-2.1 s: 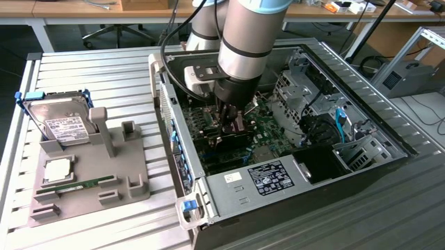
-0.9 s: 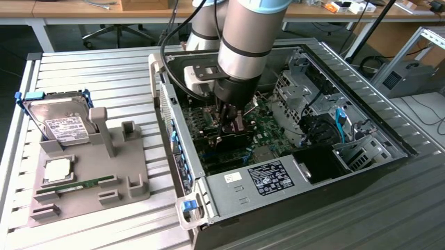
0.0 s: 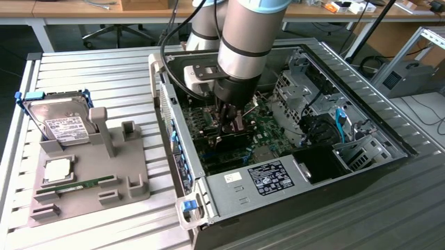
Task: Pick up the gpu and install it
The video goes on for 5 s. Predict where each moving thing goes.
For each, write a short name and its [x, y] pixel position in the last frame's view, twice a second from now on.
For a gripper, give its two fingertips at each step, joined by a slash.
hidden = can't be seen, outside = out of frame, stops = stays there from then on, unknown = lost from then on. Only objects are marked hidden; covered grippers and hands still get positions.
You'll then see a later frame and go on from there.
gripper: [221, 132]/[221, 132] [220, 132]/[220, 133] [220, 133]/[220, 133] [219, 133]/[220, 133] [219, 133]/[220, 133] [219, 134]/[220, 134] [224, 128]/[224, 128] [225, 125]/[226, 126] [227, 124]/[227, 124] [229, 122]/[229, 122] [230, 119]/[230, 119]

